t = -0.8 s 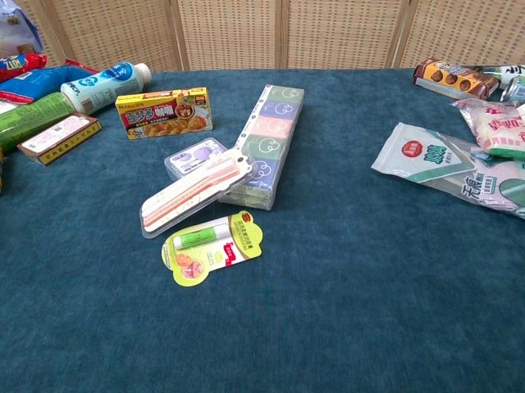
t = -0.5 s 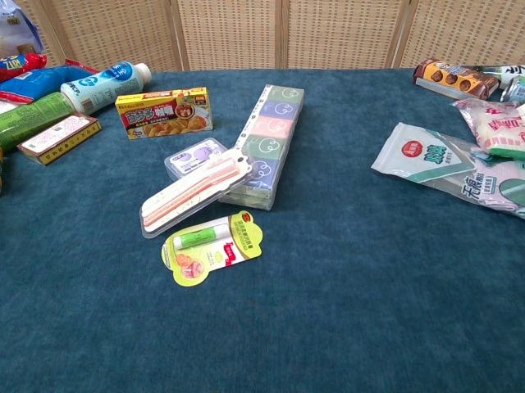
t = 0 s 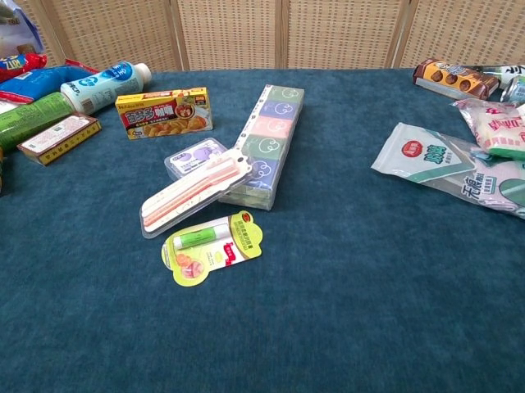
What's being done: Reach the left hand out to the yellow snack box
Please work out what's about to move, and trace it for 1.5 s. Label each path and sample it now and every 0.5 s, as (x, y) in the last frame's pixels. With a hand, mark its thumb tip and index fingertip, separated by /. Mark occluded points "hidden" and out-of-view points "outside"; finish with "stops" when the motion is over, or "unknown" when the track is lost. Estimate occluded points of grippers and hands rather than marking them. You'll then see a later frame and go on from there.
yellow snack box: (165, 113) (165, 113) (169, 118) (176, 72)
left robot hand: outside (139, 133)/(160, 68) (157, 141)/(170, 91) (173, 102)/(181, 55)

